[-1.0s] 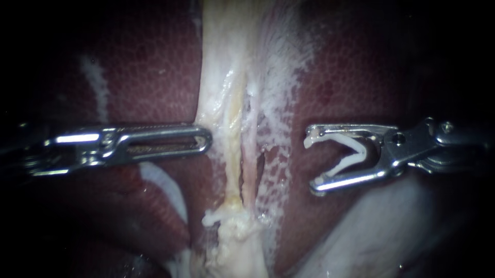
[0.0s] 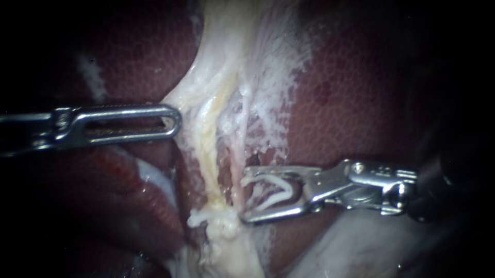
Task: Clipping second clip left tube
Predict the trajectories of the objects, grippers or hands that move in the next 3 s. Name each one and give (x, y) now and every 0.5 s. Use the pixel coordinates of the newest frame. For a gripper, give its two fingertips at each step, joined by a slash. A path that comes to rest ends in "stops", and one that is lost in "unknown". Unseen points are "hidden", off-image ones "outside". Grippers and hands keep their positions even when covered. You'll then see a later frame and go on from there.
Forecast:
white surgical clip: (265, 192) (238, 201) (226, 205) (204, 215) (198, 216) (199, 205) (200, 198)
right gripper: (244, 173)/(242, 219) (216, 181)/(213, 229) (203, 185)/(198, 234) (182, 200)/(179, 242) (175, 202)/(175, 243) (174, 198)/(173, 221) (173, 195)/(172, 207)

